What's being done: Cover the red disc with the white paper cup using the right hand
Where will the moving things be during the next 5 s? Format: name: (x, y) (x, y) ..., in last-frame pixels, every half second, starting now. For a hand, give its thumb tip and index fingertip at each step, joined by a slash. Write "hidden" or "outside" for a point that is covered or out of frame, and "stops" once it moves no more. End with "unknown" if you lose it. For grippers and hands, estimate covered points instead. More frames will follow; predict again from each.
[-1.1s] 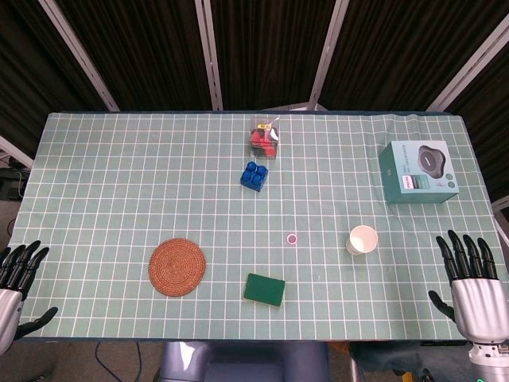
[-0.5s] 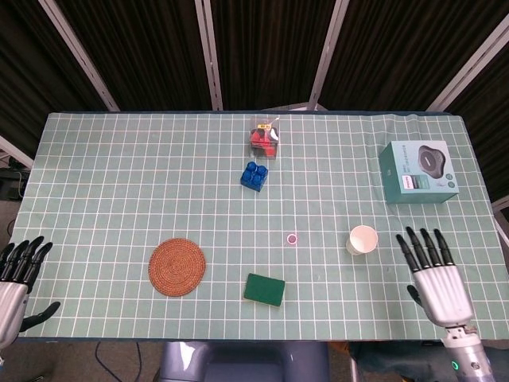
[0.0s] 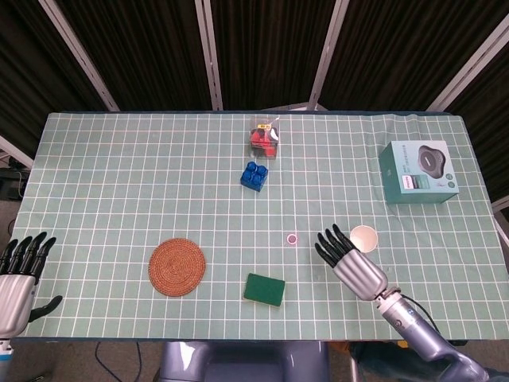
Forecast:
white paper cup: (362, 240) (362, 240) (365, 241) (348, 243) (317, 244) (321, 248) (332, 239) (332, 238) (333, 237) (333, 238) hidden
right hand: (342, 275)/(316, 244) (379, 261)/(330, 240) (381, 256)/(336, 233) (359, 257)/(323, 229) (325, 257)/(300, 226) (330, 267)/(293, 232) (330, 269)/(291, 239) (339, 255)/(293, 232) (340, 251)/(295, 229) (329, 250)/(292, 221) (302, 240)/(280, 201)

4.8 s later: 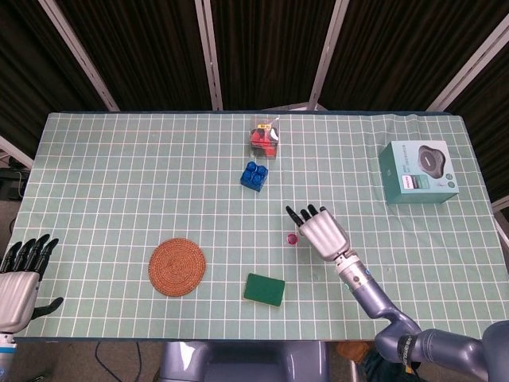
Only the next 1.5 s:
white paper cup: hidden (287, 220) (283, 224) (287, 232)
right hand: (315, 245)/(287, 207) (282, 232)/(270, 191) (278, 235)/(267, 196) (281, 245)/(269, 203)

